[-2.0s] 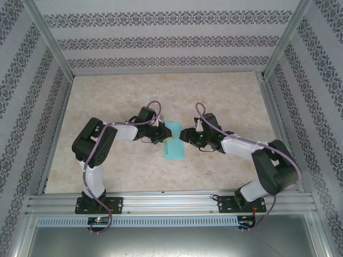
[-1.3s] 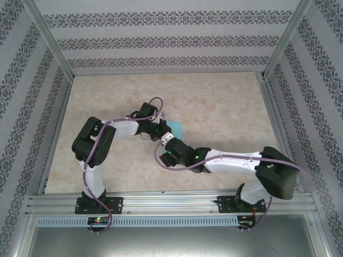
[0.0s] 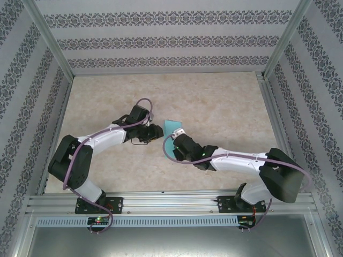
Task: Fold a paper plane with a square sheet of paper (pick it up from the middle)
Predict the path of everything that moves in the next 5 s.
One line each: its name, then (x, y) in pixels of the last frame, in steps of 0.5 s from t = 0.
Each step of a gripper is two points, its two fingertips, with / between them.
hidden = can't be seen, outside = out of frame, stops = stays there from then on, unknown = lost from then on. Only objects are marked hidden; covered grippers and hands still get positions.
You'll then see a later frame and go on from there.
robot's left gripper: (158, 138)/(163, 136) (167, 153)/(169, 152) (166, 150)/(167, 150) (155, 140)/(164, 137) (171, 135)/(178, 131) (175, 133)/(176, 133) (175, 135)/(175, 134) (174, 135)/(175, 135) (167, 135)/(176, 132) (158, 139)/(163, 138) (166, 151)/(168, 151)
robot's right gripper: (178, 146)/(178, 146) (180, 146)/(180, 146) (179, 146)/(180, 146) (177, 144)/(177, 144) (177, 144)/(177, 144) (173, 147)/(180, 145) (162, 151)/(174, 144) (167, 151)/(171, 148) (172, 148)/(172, 148) (177, 145)/(177, 145) (180, 146)/(180, 146)

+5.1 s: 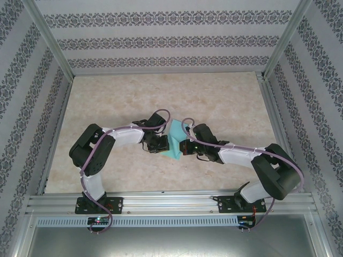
robot's left gripper: (166, 151)/(168, 150) (166, 151)/(168, 150) (166, 151)/(168, 150) (166, 151)/(168, 150) (166, 151)/(168, 150) (166, 151)/(168, 150) (166, 151)/(168, 150) (169, 139)/(169, 138) (174, 139)/(174, 139) stops
robot's right gripper: (180, 146)/(180, 146) (180, 143)/(180, 143) (181, 143)/(181, 143) (181, 144)/(181, 144) (181, 144)/(181, 144) (181, 143)/(181, 143) (181, 144)/(181, 144) (181, 144)/(181, 144) (181, 144)/(181, 144) (179, 144)/(182, 143) (177, 139)/(178, 139)

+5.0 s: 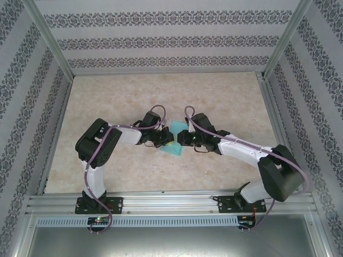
robot's right gripper: (178, 139)/(179, 139) (173, 148)/(174, 148) (174, 151)/(174, 152) (175, 154)/(176, 154) (178, 157)/(179, 158) (178, 153)/(179, 153) (175, 153)/(176, 153) stops

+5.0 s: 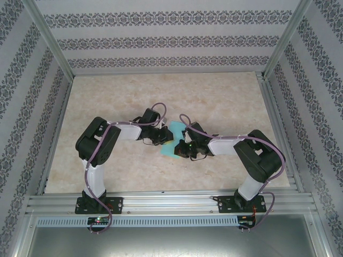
robot's left gripper: (172, 140)/(173, 140) (164, 132)/(166, 131) (174, 138)/(175, 138) (173, 141)/(174, 141) stops
robot's right gripper: (176, 154)/(176, 154) (176, 154)/(176, 154) (176, 154)/(176, 154) (174, 150)/(174, 150) (173, 151)/(174, 152) (180, 158)/(181, 158) (182, 145)/(187, 149) (183, 146)/(186, 149) (180, 143)/(184, 146) (180, 143)/(185, 147) (177, 142)/(179, 145)

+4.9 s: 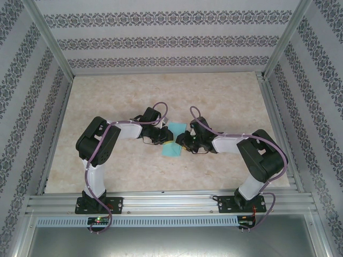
light blue paper: (174, 139) (175, 137) (201, 117) (185, 134) (174, 142) stops
robot's left gripper: (172, 141)/(174, 140) (166, 131)/(170, 129) (135, 126)/(142, 124) (110, 131)/(119, 126) (116, 128)/(125, 123) (145, 133)/(153, 130) (158, 131)/(163, 128) (164, 131)/(169, 129) (168, 133)/(172, 131) (168, 135)/(172, 134) (169, 132)/(173, 130)
robot's right gripper: (176, 142)/(180, 145) (178, 143)/(178, 143) (201, 120)/(201, 120) (184, 136)/(185, 135) (165, 135)/(168, 136) (166, 147)/(168, 148) (162, 146)/(165, 147) (178, 144)/(181, 145) (180, 145)/(184, 147) (180, 148)/(184, 150) (181, 146)/(186, 148)

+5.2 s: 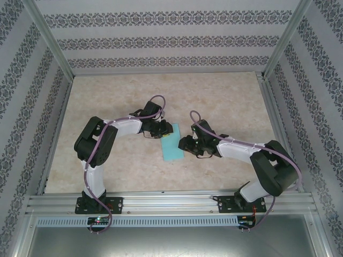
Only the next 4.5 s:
robot's left gripper: (169, 134)/(173, 132) (167, 131)/(171, 129) (162, 132)/(166, 130) (162, 132)/(166, 131) (159, 134)/(165, 132) (166, 147)/(175, 153) (169, 149)/(178, 162) (172, 152)/(177, 158) (175, 152)/(175, 153) (175, 150)/(175, 150)
robot's right gripper: (180, 146)/(185, 149) (177, 143)/(184, 146) (174, 138)/(179, 142) (171, 135)/(174, 137) (178, 137)/(179, 138) (173, 132)/(176, 135) (173, 133)/(175, 135) (173, 133)/(176, 136) (177, 133)/(181, 136) (183, 125)/(185, 126)

